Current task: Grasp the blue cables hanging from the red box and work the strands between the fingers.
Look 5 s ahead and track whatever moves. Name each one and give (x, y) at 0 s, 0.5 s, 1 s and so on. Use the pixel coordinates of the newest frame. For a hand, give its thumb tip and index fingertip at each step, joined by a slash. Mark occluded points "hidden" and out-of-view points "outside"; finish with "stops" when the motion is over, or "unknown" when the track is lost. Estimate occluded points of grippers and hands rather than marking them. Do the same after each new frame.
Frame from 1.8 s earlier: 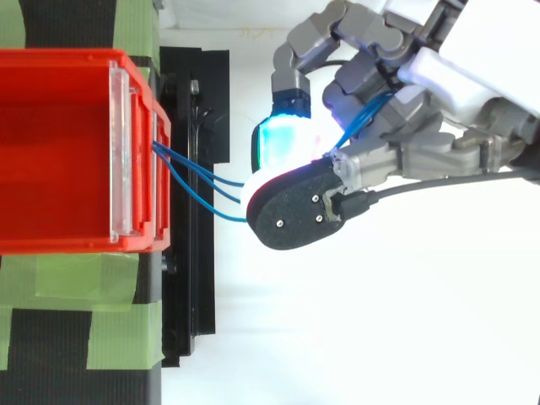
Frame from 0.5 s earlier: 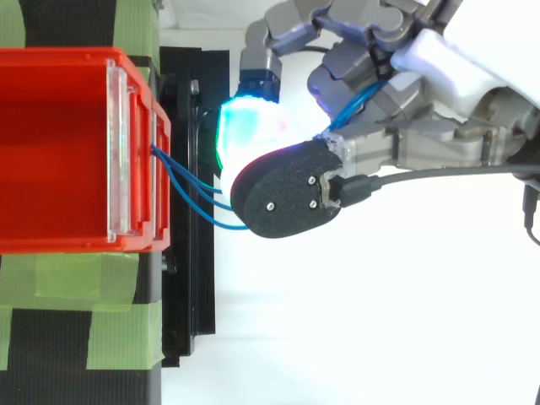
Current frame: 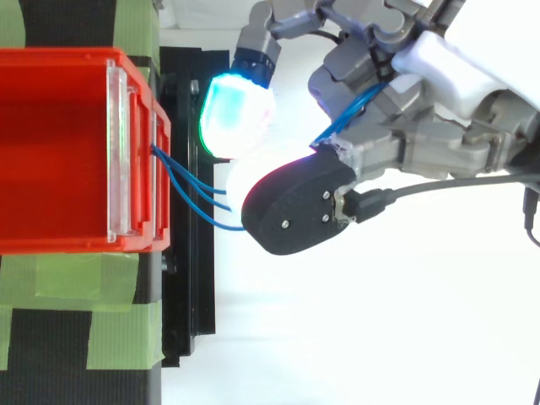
blue cable bundle: (267, 181) (267, 181) (268, 184) (268, 187) (267, 197) (267, 211) (263, 210) (258, 197) (252, 201) (249, 205) (248, 207)
robot hand: (238, 214)/(229, 154) (230, 224)/(237, 169) (234, 237)/(223, 149) (237, 250)/(216, 143) (236, 269)/(229, 186) (225, 281)/(242, 228) (211, 266)/(232, 236) (194, 247)/(201, 217) (189, 254)/(189, 225) (194, 255)/(181, 234) (192, 256)/(177, 236)

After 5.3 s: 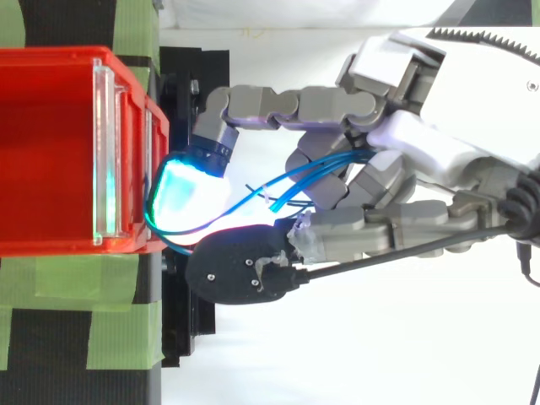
blue cable bundle: (248, 208) (250, 227) (251, 238) (252, 240) (254, 240) (255, 240) (255, 234) (258, 224) stops
robot hand: (191, 256)/(175, 237) (204, 278)/(188, 262) (216, 309)/(200, 277) (224, 323)/(207, 282) (220, 311)/(213, 290) (216, 300)/(218, 297) (208, 286)/(219, 290) (209, 266)/(223, 273) stops

